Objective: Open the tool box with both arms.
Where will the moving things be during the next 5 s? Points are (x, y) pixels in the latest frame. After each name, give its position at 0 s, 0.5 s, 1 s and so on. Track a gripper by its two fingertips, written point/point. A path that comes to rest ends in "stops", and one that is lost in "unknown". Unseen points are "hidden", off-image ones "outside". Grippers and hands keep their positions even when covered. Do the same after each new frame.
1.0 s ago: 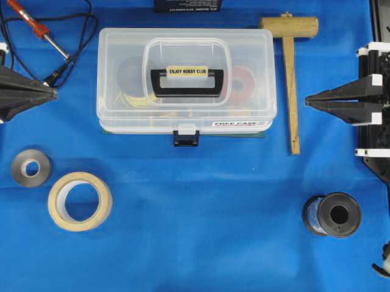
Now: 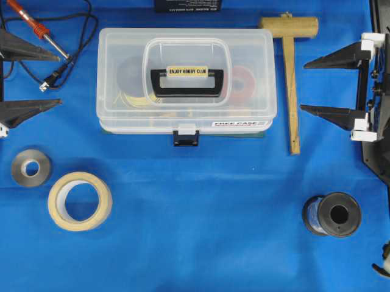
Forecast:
clear plastic tool box: (186, 82) (186, 82) (186, 82) (186, 82) (186, 82) (187, 80) (187, 77) (187, 74) (187, 69) (188, 66) (188, 66)
robot's left gripper: (60, 52)/(62, 107) (63, 60)/(70, 105) (68, 63)/(76, 105) (84, 52)/(94, 93) (93, 52)/(104, 92) (93, 47)/(103, 89) (87, 39)/(98, 83) (85, 29)/(99, 72) outside/(99, 42) outside/(103, 15) outside
robot's right gripper: (304, 112)/(308, 64) (291, 105)/(299, 65) (286, 109)/(295, 71) (276, 106)/(285, 68) (274, 105)/(283, 67) (276, 101)/(285, 62) (279, 94)/(289, 54) (278, 88)/(289, 47) (282, 50)/(299, 11) (286, 30)/outside (290, 1)/outside

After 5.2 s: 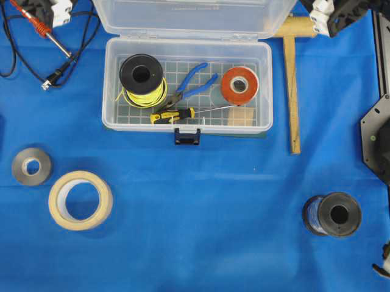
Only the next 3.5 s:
robot's left gripper: outside outside outside outside outside (78, 31)/(87, 80) (76, 51)/(81, 101) (45, 62)/(48, 111)
robot's right gripper: outside outside outside outside outside (264, 82)/(275, 39) (275, 111)/(279, 67) (318, 120)/(322, 77)

